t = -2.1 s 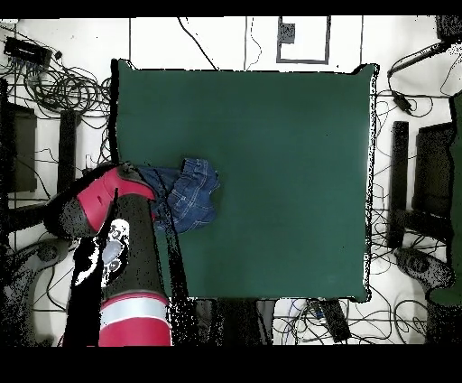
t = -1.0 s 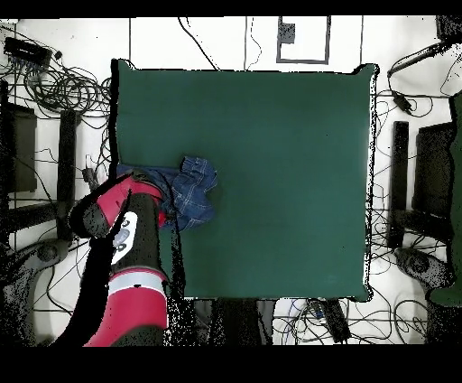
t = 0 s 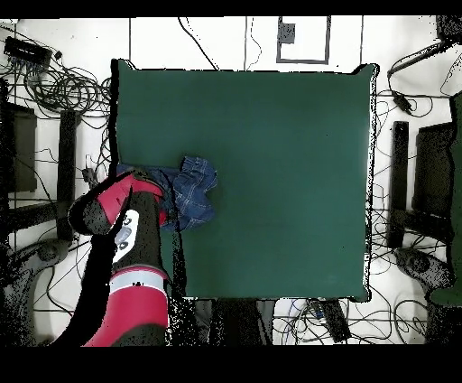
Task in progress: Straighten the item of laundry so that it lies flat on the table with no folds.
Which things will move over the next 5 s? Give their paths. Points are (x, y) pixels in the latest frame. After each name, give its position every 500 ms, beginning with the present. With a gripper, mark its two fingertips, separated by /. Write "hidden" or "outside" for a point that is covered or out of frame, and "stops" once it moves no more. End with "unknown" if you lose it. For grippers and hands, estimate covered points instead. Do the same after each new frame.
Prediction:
gripper: (163, 206)/(172, 214) (162, 206)/(172, 214) (159, 205)/(168, 214) (153, 194)/(163, 203) (151, 183)/(161, 192) (151, 183)/(161, 193) (152, 184)/(162, 193) (157, 185)/(167, 194) (166, 189)/(176, 198) (168, 193)/(178, 201) (171, 206)/(181, 215)

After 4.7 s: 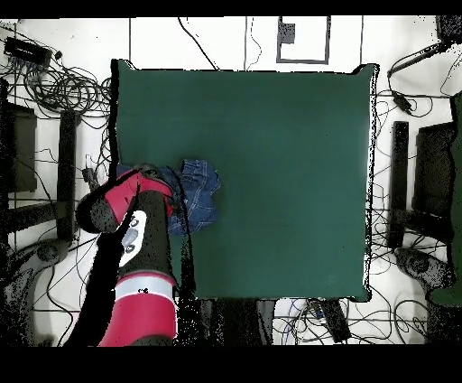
gripper: (169, 197)/(179, 206) (172, 210)/(182, 219) (174, 211)/(184, 220) (175, 214)/(185, 222) (174, 215)/(184, 224) (172, 213)/(182, 222) (170, 204)/(180, 213) (171, 205)/(181, 213) (169, 207)/(178, 216) (163, 206)/(172, 214) (162, 205)/(171, 214)

